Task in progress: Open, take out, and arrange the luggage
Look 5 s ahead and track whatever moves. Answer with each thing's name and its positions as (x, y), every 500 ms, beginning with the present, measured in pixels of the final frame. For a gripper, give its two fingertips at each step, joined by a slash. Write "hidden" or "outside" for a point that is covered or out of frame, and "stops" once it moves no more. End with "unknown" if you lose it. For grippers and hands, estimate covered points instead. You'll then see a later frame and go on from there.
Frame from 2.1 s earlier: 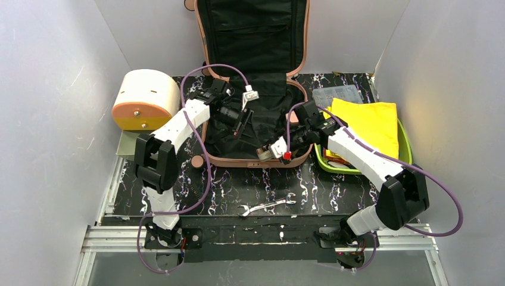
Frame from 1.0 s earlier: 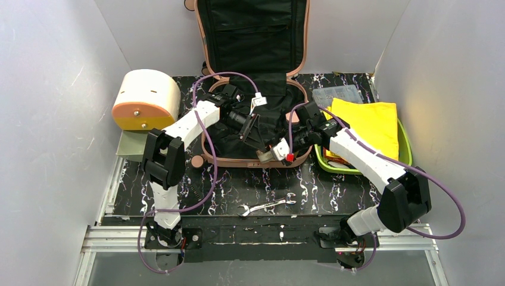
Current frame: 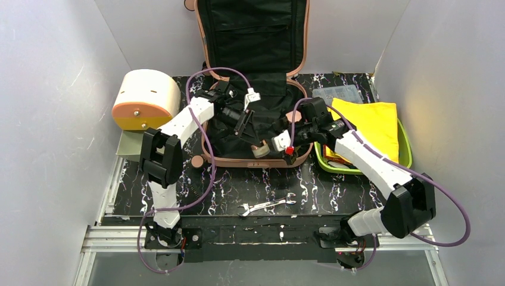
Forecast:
small glass jar with gold lid: (260, 149) (233, 134) (205, 132) (164, 134) (152, 141) hidden hidden hidden hidden hidden hidden
robot's left gripper: (259, 143)/(261, 145) (227, 126)/(232, 128) (199, 126)/(208, 129) (160, 132)/(171, 134) (143, 138)/(155, 140) (142, 139)/(155, 140) (144, 140)/(156, 141) (142, 137)/(156, 137) (138, 140)/(158, 140) stops
robot's right gripper: (273, 155)/(265, 132) (278, 152)/(273, 128) (279, 152)/(275, 129) stops

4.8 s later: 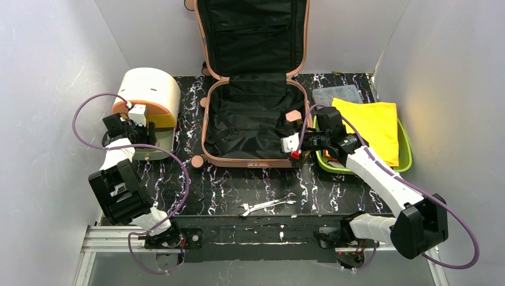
robot's left gripper: (140, 139)/(155, 140) (134, 141)/(155, 141) (132, 142)/(155, 142) (141, 140)/(145, 140) (134, 138)/(152, 137) (140, 136)/(146, 136) (131, 145)/(149, 143) (138, 146)/(157, 145) (147, 141)/(148, 141) (138, 143)/(157, 140) (140, 145)/(162, 142)
robot's right gripper: (282, 154)/(278, 130) (282, 153)/(278, 130) (282, 153)/(279, 130) (282, 153)/(279, 130) (282, 153)/(279, 130) (282, 153)/(279, 130) (283, 155)/(279, 131) (286, 156)/(283, 132) (286, 156)/(283, 133) (286, 134)/(290, 111) (284, 113)/(294, 94)

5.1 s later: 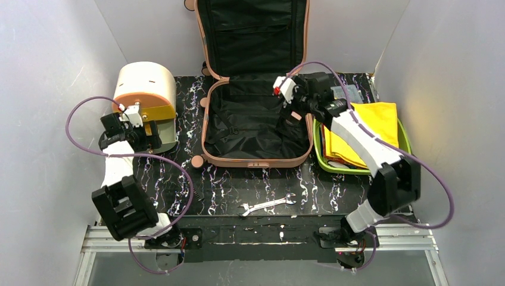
pink octagonal compact: (294, 116) (293, 118) (293, 118) (292, 119) (265, 120) (253, 118) (253, 118) (253, 130) stops
robot's left gripper: (139, 145)/(161, 142) (143, 150)/(165, 148) (143, 150)/(167, 149) (147, 152)/(170, 151) (155, 130)/(177, 134) (170, 107)/(190, 113) (180, 110)/(199, 118) (199, 110)/(215, 122) (239, 116)/(246, 132) (244, 123)/(250, 137) (250, 127)/(256, 141)
robot's right gripper: (285, 115)/(295, 94) (285, 125)/(297, 109) (287, 126)/(298, 110) (288, 125)/(295, 115) (262, 124)/(267, 111) (250, 121)/(256, 109) (250, 130)/(255, 118) (252, 135)/(258, 118) (305, 114)/(317, 98) (304, 124)/(315, 108) (304, 124)/(314, 108)

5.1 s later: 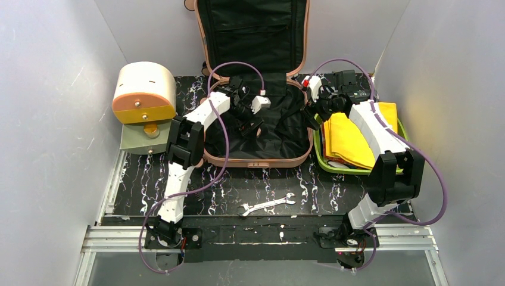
pink octagonal compact: (254, 130) (254, 131) (254, 128) (251, 122) hidden (147, 131) hidden hidden hidden hidden hidden
robot's left gripper: (249, 127)/(256, 140) (251, 127)/(258, 140) (253, 128)/(256, 137) (226, 102)/(234, 112) (159, 112)/(173, 119) (140, 131)/(154, 133) (139, 128)/(152, 129) (139, 127)/(153, 128) (141, 128)/(154, 129) (144, 135)/(157, 136) (143, 135)/(156, 135)

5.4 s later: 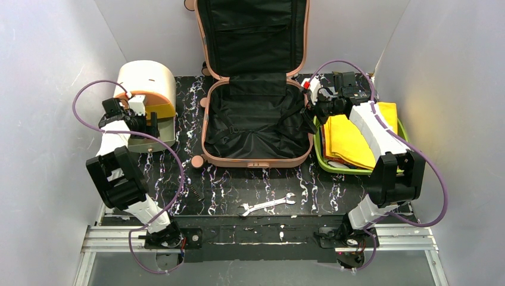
grey-green drawer: (148, 135) (148, 135) (148, 135) (147, 134) (147, 131) (147, 127) (148, 122) (148, 119) stops
robot's left gripper: (139, 134)/(158, 135) (135, 133)/(157, 133) (136, 144)/(157, 148) (142, 154)/(162, 156) (140, 145)/(157, 145) (140, 134)/(157, 133) (143, 132)/(157, 130) (146, 127)/(155, 125) (146, 125)/(154, 122) (138, 128)/(159, 125) (165, 153)/(183, 163)
robot's right gripper: (299, 129)/(307, 113) (298, 129)/(307, 114) (298, 130)/(306, 114) (297, 131)/(305, 116) (297, 131)/(305, 116) (297, 132)/(305, 117) (297, 132)/(305, 118) (295, 135)/(303, 121) (295, 136)/(303, 122) (299, 135)/(307, 120) (325, 141)/(346, 124)

